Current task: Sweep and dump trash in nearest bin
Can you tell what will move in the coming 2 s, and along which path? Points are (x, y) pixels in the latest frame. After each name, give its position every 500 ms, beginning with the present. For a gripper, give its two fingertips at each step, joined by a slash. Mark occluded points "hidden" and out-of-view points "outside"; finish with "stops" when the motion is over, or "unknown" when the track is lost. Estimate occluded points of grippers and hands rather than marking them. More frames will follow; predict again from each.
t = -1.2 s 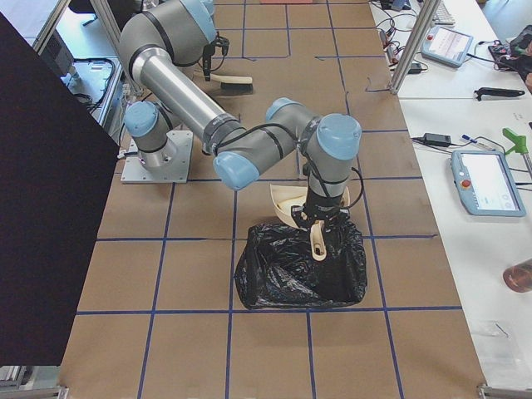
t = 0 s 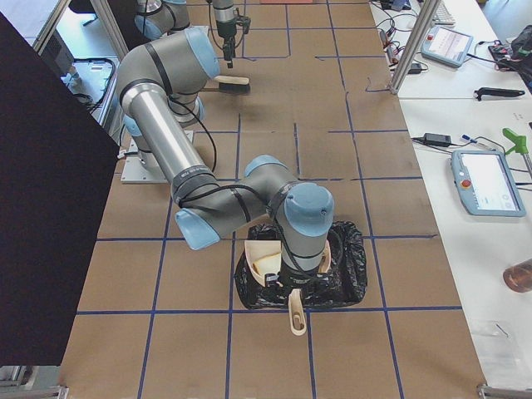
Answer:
beige dustpan: (289, 268) (290, 274) (291, 279) (293, 280) (295, 278)
yellow trash piece: hidden hidden (288, 287) (292, 282) (297, 278)
robot's left gripper: (234, 57)/(232, 66) (258, 32)/(255, 42) (272, 11)/(271, 21) outside/(279, 7) outside/(282, 2)
robot's right gripper: (287, 304)/(300, 304) (285, 315)/(299, 317) (279, 314)/(293, 317) (286, 307)/(299, 310) (287, 301)/(300, 305)

